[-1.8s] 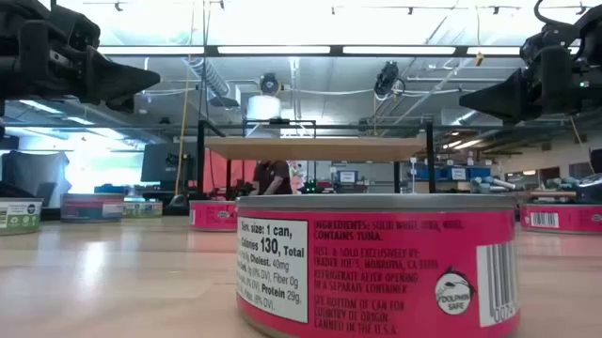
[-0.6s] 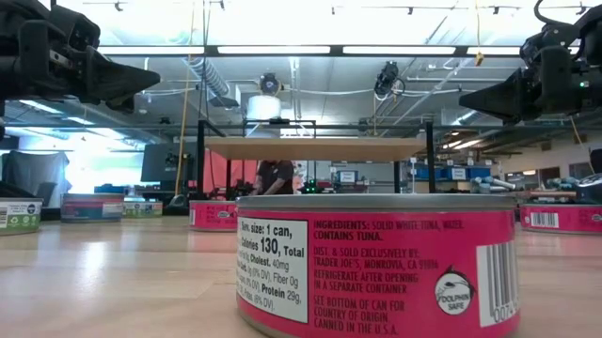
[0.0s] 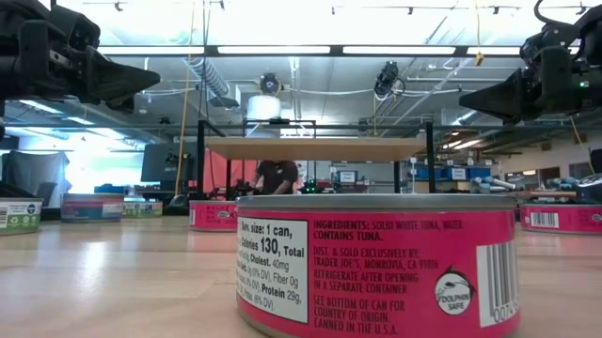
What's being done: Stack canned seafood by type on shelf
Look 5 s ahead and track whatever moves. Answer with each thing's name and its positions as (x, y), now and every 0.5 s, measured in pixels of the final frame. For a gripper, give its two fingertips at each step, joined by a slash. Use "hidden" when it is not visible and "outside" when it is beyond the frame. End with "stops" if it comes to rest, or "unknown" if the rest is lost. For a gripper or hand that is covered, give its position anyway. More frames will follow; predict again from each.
robot's left gripper: (158, 79)/(157, 79) (158, 79)/(157, 79) (158, 79)/(157, 79) (158, 78)/(158, 77) (158, 68)/(158, 68) (161, 70)/(161, 70) (162, 77)/(162, 76) (162, 79)/(162, 79) (156, 73)/(156, 73) (147, 37)/(147, 37) (149, 21)/(149, 21)
robot's right gripper: (457, 103)/(457, 104) (457, 103)/(457, 104) (457, 93)/(456, 95) (461, 62)/(461, 63) (445, 43)/(445, 43) (380, 34)/(380, 35) (332, 73)/(332, 73) (282, 112)/(282, 112) (241, 152)/(243, 154) (252, 180)/(257, 182) (260, 200)/(267, 203)

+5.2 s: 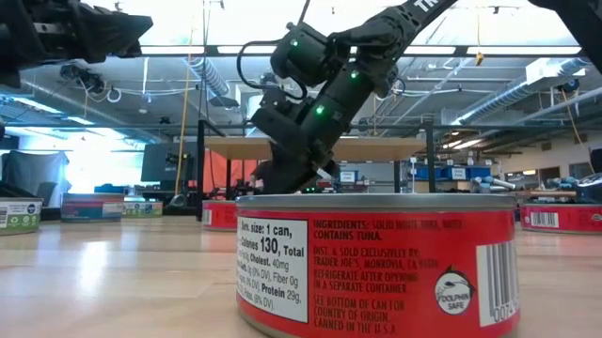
pink tuna can: (235, 216) (235, 216) (235, 216) (235, 216) (235, 216) (235, 216) (238, 216) (240, 216) (248, 217) (260, 219) hidden
robot's left gripper: (151, 22)/(151, 22) (163, 21)/(163, 20) (197, 70)/(196, 70) (210, 71)/(210, 71) (209, 73)/(209, 73) (207, 78)/(206, 78) (208, 89)/(208, 89) (208, 89)/(208, 89) (217, 100)/(216, 100) (237, 130)/(237, 130) (240, 134)/(239, 134)
robot's right gripper: (264, 196)/(271, 198) (287, 145)/(291, 147) (286, 159)/(286, 159) (233, 118)/(233, 119) (215, 165)/(216, 165) (240, 198)/(242, 196) (235, 196)/(238, 195) (237, 199)/(241, 198) (256, 206)/(258, 207) (259, 199)/(259, 199) (280, 204)/(280, 203)

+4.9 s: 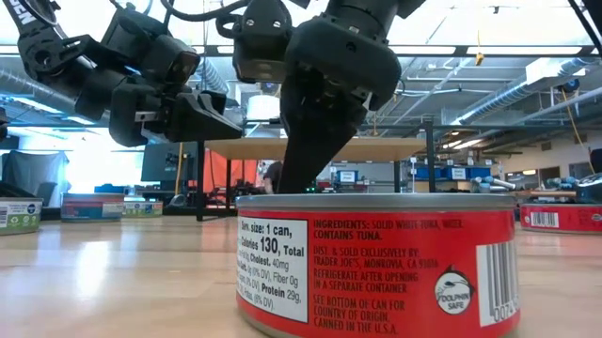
pink tuna can: hidden (276, 219) (273, 218) (271, 218) (269, 218) (265, 217) (264, 217) (264, 217) (263, 209) (260, 200) (258, 191)
robot's left gripper: (240, 134)/(239, 134) (240, 134)/(240, 134) (248, 132)/(248, 132) (255, 145)/(255, 145) (264, 164)/(264, 164) (263, 165)/(263, 165) (263, 166)/(263, 166) (271, 210)/(271, 210) (273, 218)/(273, 218) (270, 221)/(270, 221) (266, 225)/(266, 225)
robot's right gripper: (285, 205)/(285, 205) (267, 187)/(268, 187) (301, 206)/(300, 206) (289, 211)/(289, 211) (290, 218)/(290, 218) (276, 215)/(276, 215) (276, 215)/(276, 214) (271, 212)/(271, 212) (269, 186)/(269, 186) (267, 165)/(267, 165) (267, 157)/(269, 157)

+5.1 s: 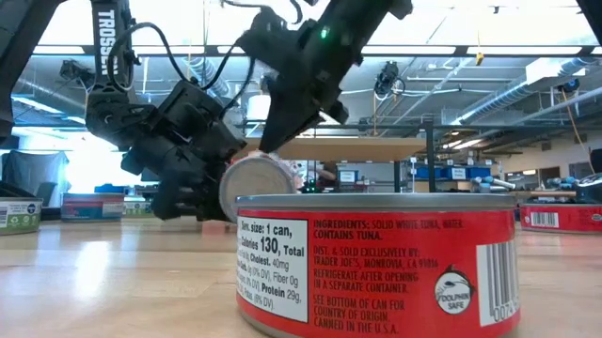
pink tuna can: (258, 189) hidden hidden hidden hidden hidden hidden (264, 217) (265, 217) (266, 210) (268, 198)
robot's left gripper: (265, 223)/(265, 224) (264, 221)/(263, 221) (272, 217)/(272, 217) (276, 217)/(276, 217) (277, 216)/(277, 216) (278, 205)/(277, 205) (276, 200)/(275, 200) (276, 199)/(276, 199) (276, 200)/(276, 200) (273, 208)/(273, 208) (273, 212)/(272, 212)
robot's right gripper: (267, 154)/(268, 154) (272, 161)/(275, 162) (327, 181)/(328, 180) (320, 201)/(321, 201) (298, 178)/(299, 178) (293, 187)/(293, 187) (295, 197)/(295, 197) (265, 175)/(265, 175) (268, 197)/(268, 197) (270, 205)/(270, 205) (275, 180)/(275, 180)

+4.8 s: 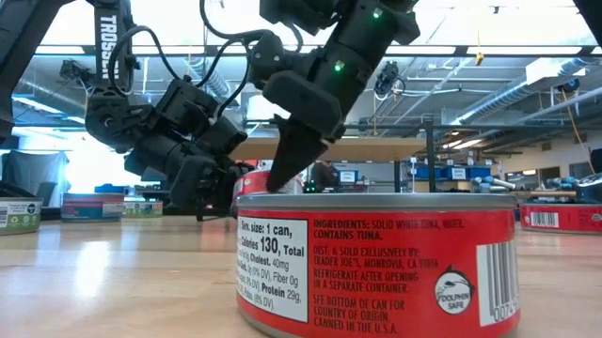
pink tuna can: (268, 200) (267, 194) (270, 194) (276, 193) stops
robot's left gripper: (273, 211)/(273, 211) (268, 219)/(268, 219) (267, 220)/(267, 220) (268, 219)/(268, 219) (265, 219)/(265, 219) stops
robot's right gripper: (272, 187)/(273, 187) (277, 166)/(278, 166) (305, 188)/(305, 188) (314, 158)/(315, 157) (303, 164)/(303, 164) (295, 167)/(297, 167) (298, 162)/(301, 162) (313, 151)/(321, 150) (305, 136)/(321, 135) (288, 133)/(313, 136) (273, 135)/(305, 141)

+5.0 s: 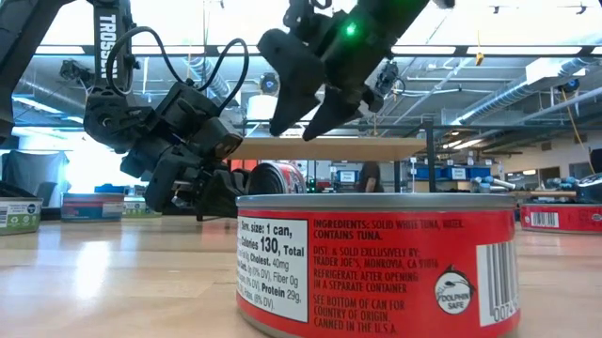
pink tuna can: (277, 193) (277, 193) (279, 193) (287, 182) (321, 101) (340, 80) (351, 111) (361, 134) (365, 143) stops
robot's left gripper: (262, 219)/(262, 219) (264, 217)/(263, 217) (264, 217)/(263, 217) (264, 216)/(264, 216) (264, 216)/(264, 216) (264, 216)/(264, 216) (267, 212)/(267, 212) (267, 212)/(267, 212) (267, 213)/(266, 213) (267, 212)/(267, 212) (276, 194)/(276, 194)
robot's right gripper: (273, 135)/(305, 141) (267, 174)/(298, 172) (271, 182)/(288, 181) (284, 162)/(296, 161) (328, 78)/(336, 81) (344, 69)/(349, 67) (354, 109)/(356, 102) (366, 138)/(366, 130) (368, 145)/(367, 135) (366, 140)/(366, 130) (358, 106)/(360, 101)

